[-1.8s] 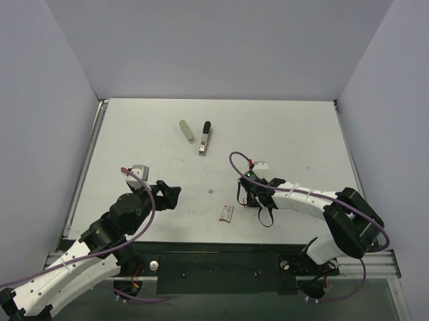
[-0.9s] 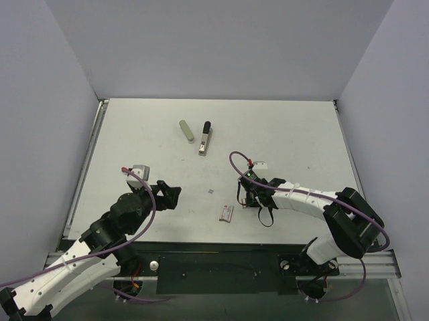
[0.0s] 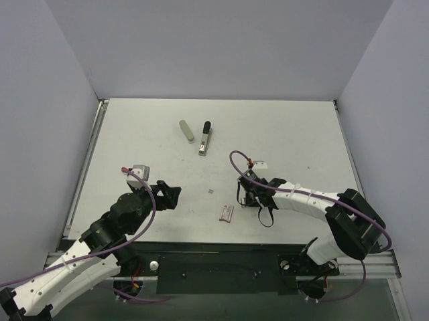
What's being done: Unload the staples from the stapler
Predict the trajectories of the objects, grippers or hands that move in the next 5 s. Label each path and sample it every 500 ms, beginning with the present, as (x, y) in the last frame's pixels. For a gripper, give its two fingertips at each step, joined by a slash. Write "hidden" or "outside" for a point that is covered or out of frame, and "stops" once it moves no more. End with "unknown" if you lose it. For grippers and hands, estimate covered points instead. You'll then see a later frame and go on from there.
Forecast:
robot's right gripper: (250, 201)/(253, 201) (239, 188)/(244, 187) (215, 191)/(225, 186) (203, 194)/(211, 186) (205, 196)/(212, 188) (207, 194)/(213, 187) (208, 193)/(212, 188) (209, 192)/(211, 189) (212, 194)/(214, 192) (231, 184)/(234, 183) (249, 193)/(252, 192)

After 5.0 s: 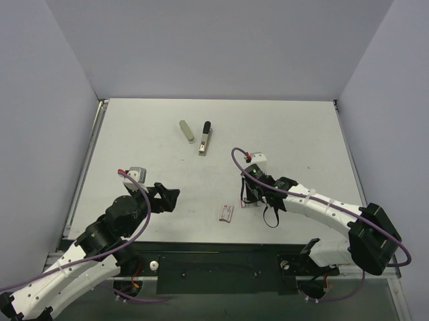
red and white staple box sleeve: (227, 213) (227, 213) (227, 213) (227, 213) (227, 213) (227, 213) (227, 213) (224, 212) (219, 209) stops
robot's left gripper: (159, 188)/(178, 190) (160, 188)/(179, 190) (160, 187)/(180, 189) (160, 187)/(180, 189) (163, 188)/(182, 191) (186, 209)/(195, 212) (195, 218)/(195, 218) (195, 219)/(195, 219) (189, 218)/(189, 218) (196, 218)/(196, 218) (211, 212)/(211, 212)
robot's right gripper: (249, 192)/(252, 192) (250, 197)/(254, 197) (251, 200)/(254, 199) (250, 200)/(254, 199) (248, 198)/(255, 198) (239, 204)/(245, 203) (242, 224)/(244, 224) (225, 221)/(227, 221) (216, 218)/(217, 218) (235, 205)/(239, 204) (262, 205)/(268, 205)

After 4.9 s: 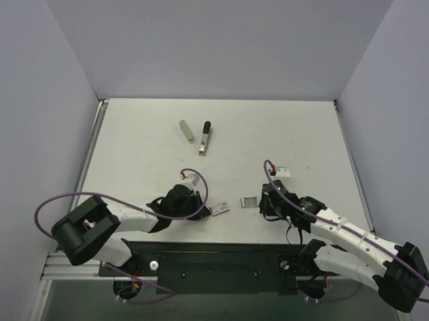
staple box inner tray: (250, 202) (250, 202) (250, 202) (250, 202) (250, 202) (248, 202) (244, 202) (241, 203) (238, 203) (237, 206) (238, 210)
small silver staple strip: (249, 202) (249, 202) (249, 202) (249, 202) (250, 202) (248, 202) (244, 202) (241, 203) (238, 203) (237, 206) (238, 210)
robot's right gripper: (260, 205)/(266, 205) (264, 203)/(270, 204) (258, 198)/(264, 200) (257, 199)/(261, 200) (257, 200)/(259, 200) (254, 201)/(256, 201) (249, 201)/(251, 201) (247, 201)/(248, 201) (245, 201)/(247, 201) (241, 205)/(243, 204) (243, 211)/(245, 210)

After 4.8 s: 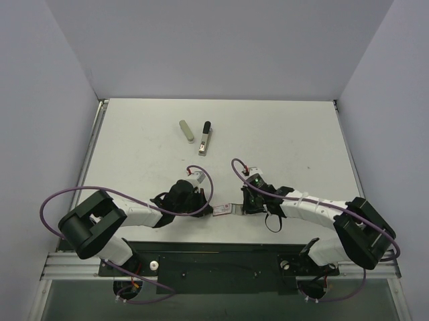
staple box inner tray: (238, 209) (237, 212) (236, 214) (235, 215) (234, 216) (234, 216) (234, 216) (234, 216) (233, 216) (228, 216) (222, 217)
small silver staple strip: (238, 209) (237, 212) (236, 214) (235, 215) (234, 216) (234, 216) (234, 216) (234, 216) (233, 216) (229, 216) hidden
robot's right gripper: (243, 209)/(245, 209) (242, 212)/(243, 212) (243, 212)/(244, 212) (240, 214)/(242, 214) (239, 214)/(244, 214) (237, 210)/(250, 210) (233, 212)/(246, 214) (244, 211)/(245, 211) (245, 215)/(246, 215) (237, 214)/(239, 215) (231, 216)/(232, 216)

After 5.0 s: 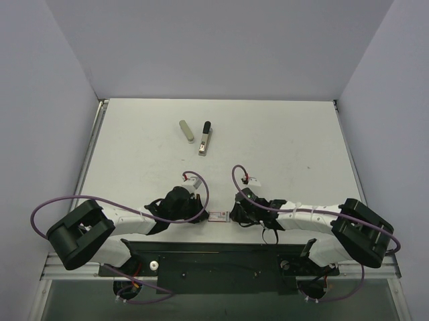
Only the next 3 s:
robot's left gripper: (208, 215)/(208, 215) (209, 216)/(209, 216) (207, 212)/(207, 212) (197, 206)/(201, 206) (184, 193)/(201, 197) (179, 183)/(197, 188) (174, 176)/(194, 181)
robot's right gripper: (230, 216)/(231, 216) (226, 216)/(227, 216) (230, 216)/(234, 216) (239, 205)/(256, 206) (252, 197)/(278, 197) (261, 192)/(289, 193) (265, 184)/(294, 186)

